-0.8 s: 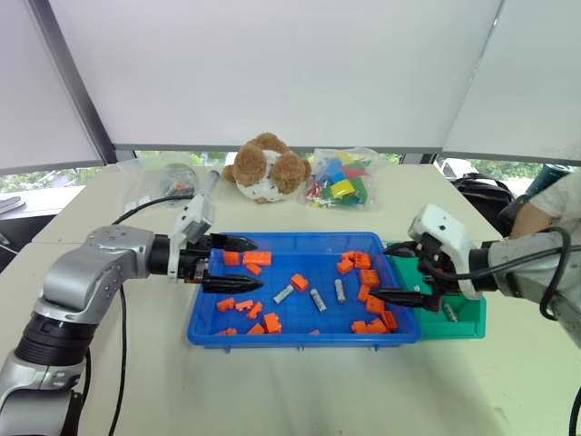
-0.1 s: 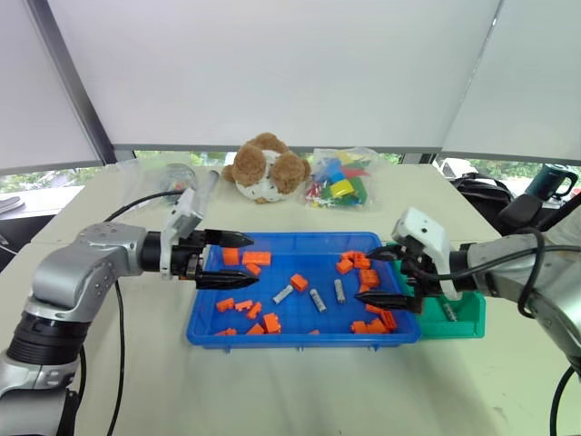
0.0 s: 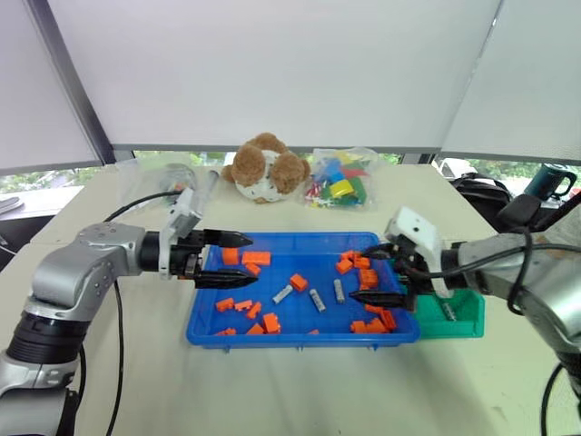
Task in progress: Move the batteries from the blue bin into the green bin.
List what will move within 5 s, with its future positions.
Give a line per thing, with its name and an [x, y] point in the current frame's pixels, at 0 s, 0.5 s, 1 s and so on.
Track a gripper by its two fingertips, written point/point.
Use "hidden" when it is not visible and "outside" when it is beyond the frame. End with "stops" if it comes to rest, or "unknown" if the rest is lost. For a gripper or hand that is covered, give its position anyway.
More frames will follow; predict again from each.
grey battery: [283, 294] [281, 294] [279, 294] [276, 294] [334, 267] [421, 245] hidden hidden hidden hidden [434, 309]
grey battery: [318, 300] [316, 300] [314, 300] [312, 300] [315, 300] [315, 300] [317, 300] [318, 300] [341, 281] [384, 251] [427, 248]
right gripper: [360, 253]/[349, 294] [299, 257]/[295, 299] [273, 268]/[277, 308] [273, 284]/[277, 304] [335, 263]/[335, 272] [417, 245]/[412, 256] [379, 260]/[368, 281] [340, 276]/[324, 305] [350, 263]/[334, 286] [387, 240]/[377, 254] [424, 244]/[420, 249]

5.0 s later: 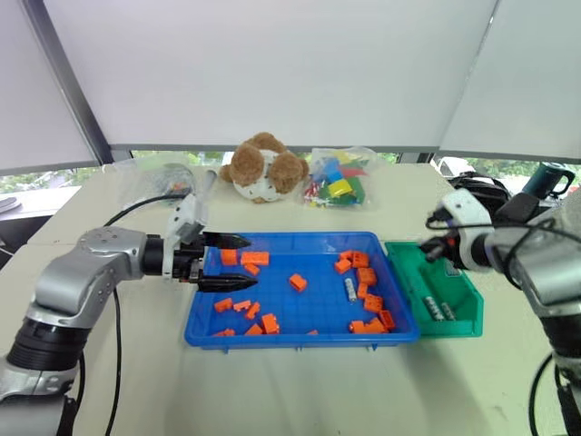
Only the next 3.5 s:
grey battery: [427, 248] [418, 277] hidden hidden hidden [416, 288] stops
grey battery: [350, 290] [350, 290] [347, 290] [342, 290] [337, 290] [388, 254] [436, 265] [426, 288]
right gripper: [424, 244]/[420, 249] [412, 230]/[392, 248] [392, 239]/[369, 259] [367, 265]/[351, 278] [341, 290]/[332, 297] [394, 256]/[388, 262] [440, 267]/[434, 272] [431, 244]/[403, 273]

